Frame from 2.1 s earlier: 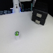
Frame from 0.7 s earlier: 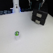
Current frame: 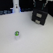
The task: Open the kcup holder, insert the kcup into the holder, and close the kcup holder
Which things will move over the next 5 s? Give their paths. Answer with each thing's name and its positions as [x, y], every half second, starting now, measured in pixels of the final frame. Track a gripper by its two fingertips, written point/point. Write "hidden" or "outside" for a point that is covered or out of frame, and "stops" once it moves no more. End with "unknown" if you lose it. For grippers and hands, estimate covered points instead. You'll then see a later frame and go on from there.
black k-cup holder drawer with silver handle: [40, 12] [40, 12] [40, 12] [40, 12] [40, 12] [40, 12] [40, 13] [40, 14] [39, 16] [39, 18] [39, 20]
robot gripper with teal finger pads: [35, 7]/[42, 9] [36, 10]/[43, 12] [36, 13]/[43, 15] [36, 14]/[43, 17] [37, 15]/[42, 17] [37, 15]/[42, 17] [37, 16]/[42, 18] [36, 18]/[41, 20] [35, 21]/[41, 23] [34, 24]/[40, 26] [33, 25]/[40, 28]

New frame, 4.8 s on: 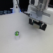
white k-cup with green lid: [17, 35] [17, 35] [17, 35] [17, 35] [17, 35] [17, 35] [17, 35] [17, 35] [17, 35] [17, 35] [18, 33]
robot gripper with teal finger pads: [33, 25]/[40, 27] [32, 25]/[40, 29] [30, 24]/[38, 30] [27, 23]/[33, 31] [24, 23]/[27, 34] [21, 25]/[22, 35] [18, 29]/[18, 38] [17, 31]/[17, 40] [17, 33]/[16, 39] [17, 33]/[17, 37] [18, 31]/[18, 35]

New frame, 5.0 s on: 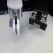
white k-cup with green lid: [18, 33] [23, 26] [28, 19] [33, 13] [37, 11] [39, 11] [40, 12] [39, 14] [39, 16] [39, 17] [38, 18]
robot gripper with teal finger pads: [18, 31]/[18, 35] [23, 24]/[24, 27] [27, 16]/[29, 20] [31, 11]/[35, 14] [35, 9]/[39, 11] [37, 9]/[42, 11] [37, 10]/[42, 12] [37, 12]/[41, 14] [37, 14]/[41, 16] [37, 16]/[41, 17] [36, 14]/[43, 17]

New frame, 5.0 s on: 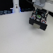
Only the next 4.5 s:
black k-cup holder drawer with silver handle: [39, 20] [39, 20] [39, 20] [39, 20] [39, 20] [39, 18] [39, 17] [40, 15] [40, 13] [40, 12]
robot gripper with teal finger pads: [36, 14]/[43, 17] [34, 17]/[42, 19] [33, 19]/[42, 22] [32, 21]/[41, 24] [32, 24]/[41, 27] [33, 24]/[41, 27] [35, 23]/[42, 24] [37, 21]/[43, 22] [38, 19]/[44, 19] [39, 18]/[45, 17]

